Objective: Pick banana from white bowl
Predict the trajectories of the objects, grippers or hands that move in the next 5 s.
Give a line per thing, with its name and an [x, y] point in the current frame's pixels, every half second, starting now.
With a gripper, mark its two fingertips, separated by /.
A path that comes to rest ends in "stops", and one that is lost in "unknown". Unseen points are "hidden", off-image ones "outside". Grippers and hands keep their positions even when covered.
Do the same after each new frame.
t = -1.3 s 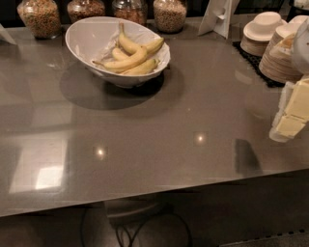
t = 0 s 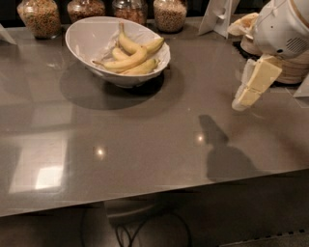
robot gripper: [229, 30]/[237, 107] [206, 21]/[220, 93] [187, 10]/[205, 79] [182, 8]/[203, 77] [165, 2]/[197, 72] [147, 4]/[190, 67] [130, 7]/[184, 61] [116, 13]/[174, 54] [119, 26]/[162, 51] [124, 34]/[157, 52] [126, 38]/[156, 53]

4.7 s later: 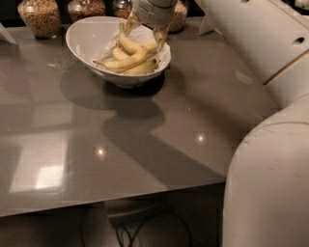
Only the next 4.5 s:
yellow banana: [125, 62] [125, 62] [125, 62] [125, 62] [124, 62] [125, 62] [126, 61] [132, 57] [142, 53] [150, 50]
robot gripper: [126, 35]/[159, 52] [125, 39]/[156, 54] [125, 44]/[153, 56] [127, 49]/[151, 59] [132, 53]/[151, 59] [133, 53]/[148, 58] [133, 49]/[148, 55] [139, 44]/[155, 52] [151, 40]/[165, 50] [155, 38]/[169, 49]

